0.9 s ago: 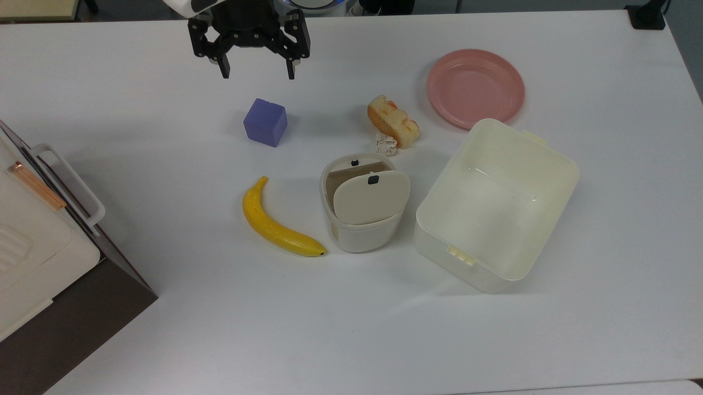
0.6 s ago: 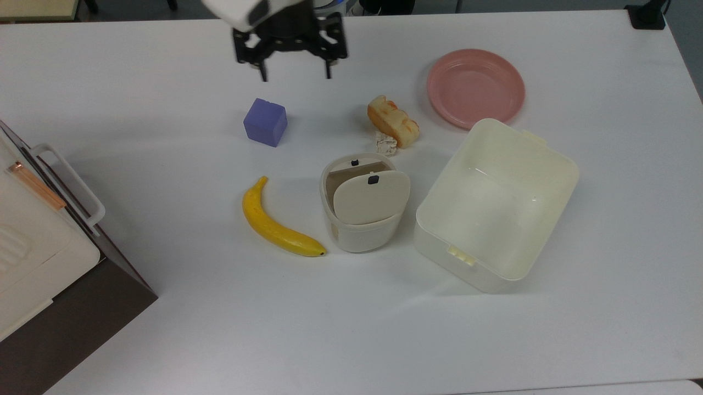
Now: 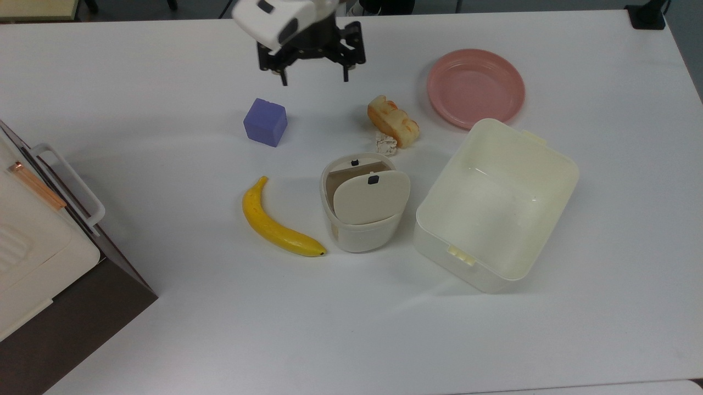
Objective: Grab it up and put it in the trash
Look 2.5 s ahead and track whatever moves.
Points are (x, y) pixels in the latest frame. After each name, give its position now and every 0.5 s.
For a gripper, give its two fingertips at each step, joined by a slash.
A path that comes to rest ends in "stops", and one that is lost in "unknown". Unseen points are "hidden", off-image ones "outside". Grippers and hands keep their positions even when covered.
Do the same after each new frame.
crumpled white paper ball: (386, 145) (386, 145) (386, 145) (386, 145) (387, 146) (356, 136)
gripper: (288, 82)/(343, 78) (338, 113)/(387, 118) (360, 131)/(404, 140) (375, 141)/(410, 149) (382, 148)/(396, 151) (349, 133)/(368, 135)

